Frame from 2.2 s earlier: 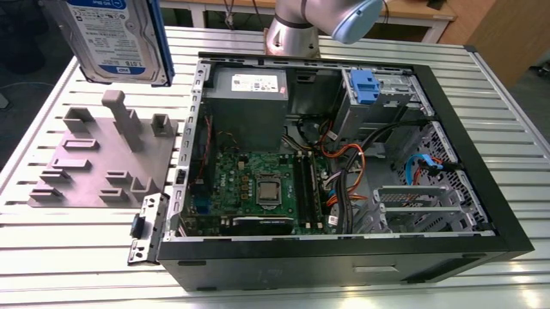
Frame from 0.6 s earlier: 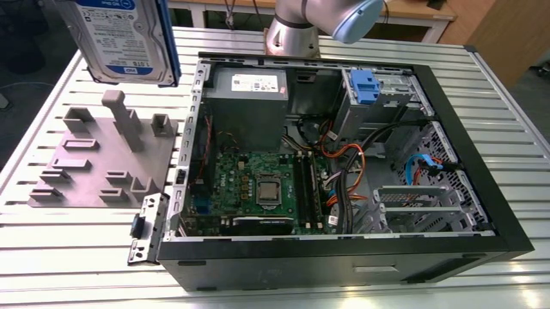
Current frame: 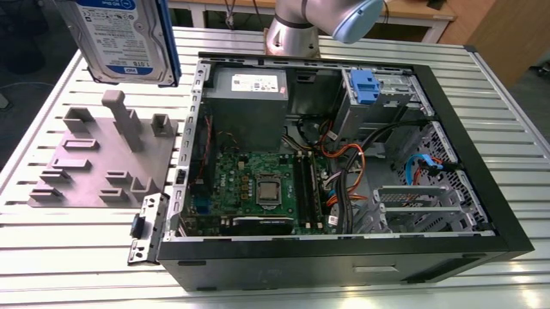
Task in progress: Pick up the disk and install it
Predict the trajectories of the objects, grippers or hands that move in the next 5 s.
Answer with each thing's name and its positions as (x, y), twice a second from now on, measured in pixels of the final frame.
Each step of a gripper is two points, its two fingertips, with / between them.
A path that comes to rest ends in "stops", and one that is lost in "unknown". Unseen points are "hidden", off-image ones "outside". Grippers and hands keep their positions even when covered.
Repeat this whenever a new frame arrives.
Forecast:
hard disk in blue caddy: (117, 26) (117, 26) (117, 26) (116, 27) (121, 29) (125, 31) (130, 33) (135, 34) (138, 35) stops
gripper: outside/(72, 3) outside/(72, 3) outside/(72, 3) outside/(72, 4) outside/(68, 8) outside/(72, 10) outside/(82, 11) outside/(92, 11) outside/(97, 12) stops

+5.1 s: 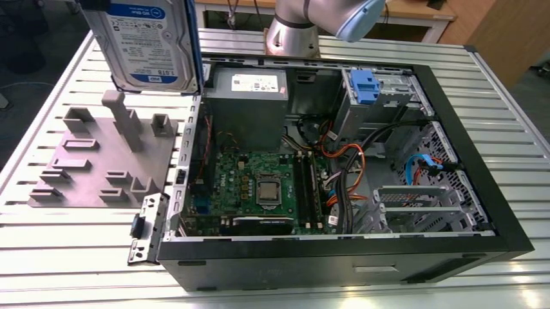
hard disk in blue caddy: (143, 35) (148, 36) (153, 36) (159, 36) (166, 37) (172, 37) (181, 37) (192, 37) (201, 38) (207, 38) (213, 39)
gripper: outside/(101, 12) outside/(106, 12) outside/(112, 12) outside/(119, 13) outside/(127, 13) (141, 0)/(134, 13) (149, 1)/(142, 14) (160, 2)/(154, 15) (171, 2)/(165, 16) (177, 3)/(172, 16) (183, 3)/(178, 17)

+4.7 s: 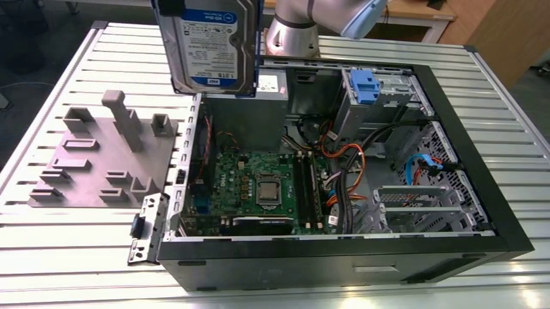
hard disk in blue caddy: (210, 39) (216, 39) (222, 39) (227, 39) (231, 39) (231, 39) (233, 39) (236, 40) (241, 40) (247, 40) (253, 40)
gripper: (180, 3)/(175, 16) (185, 3)/(180, 17) (191, 4)/(187, 17) (197, 4)/(193, 17) (200, 4)/(196, 18) (200, 4)/(196, 17) (200, 4)/(197, 18) (205, 5)/(201, 18) (211, 5)/(207, 18) (217, 5)/(214, 18) (223, 6)/(220, 19)

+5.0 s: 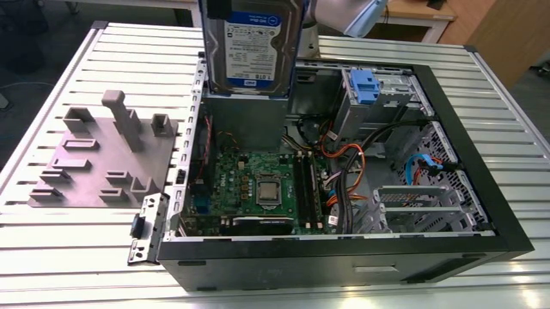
hard disk in blue caddy: (253, 40) (260, 41) (266, 41) (272, 41) (277, 42) (278, 42) (278, 42) (281, 43) (286, 43) (293, 44) (296, 45)
gripper: (223, 6)/(220, 19) (229, 6)/(227, 19) (235, 6)/(233, 19) (240, 7)/(239, 20) (246, 7)/(244, 20) (247, 7)/(246, 20) (247, 7)/(246, 20) (248, 7)/(247, 21) (256, 8)/(256, 22) (261, 9)/(261, 22) (265, 9)/(264, 22)

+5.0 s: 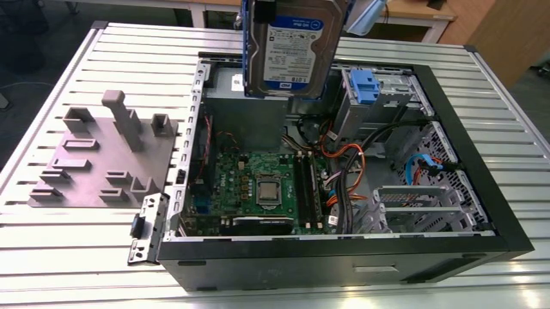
hard disk in blue caddy: (296, 45) (296, 46) (296, 49) (297, 51) (297, 54) (297, 54) (299, 54) (302, 54) (303, 56) (303, 58) (305, 62)
gripper: (265, 9)/(264, 22) (265, 10)/(264, 24) (265, 13)/(265, 26) (265, 15)/(265, 28) (265, 17)/(265, 31) (265, 18)/(265, 32) (265, 18)/(265, 32) (268, 18)/(268, 32) (270, 18)/(271, 32) (271, 20)/(271, 35) (271, 25)/(271, 40)

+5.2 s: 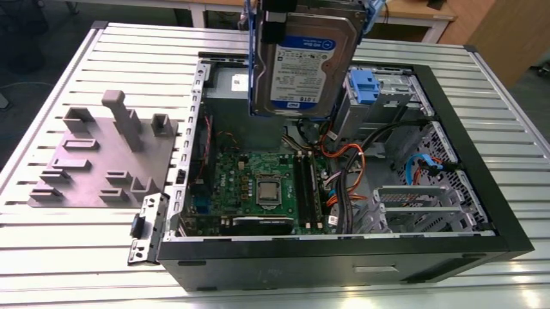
hard disk in blue caddy: (306, 64) (308, 64) (309, 64) (309, 67) (310, 69) (311, 72) (312, 77) (314, 78) (320, 79) (325, 80) (327, 80)
gripper: (271, 26)/(272, 41) (275, 27)/(275, 42) (275, 27)/(276, 42) (275, 27)/(276, 43) (275, 30)/(276, 46) (276, 35)/(276, 51) (276, 40)/(277, 56) (277, 41)/(278, 58) (283, 42)/(284, 59) (291, 42)/(292, 59) (291, 42)/(292, 59)

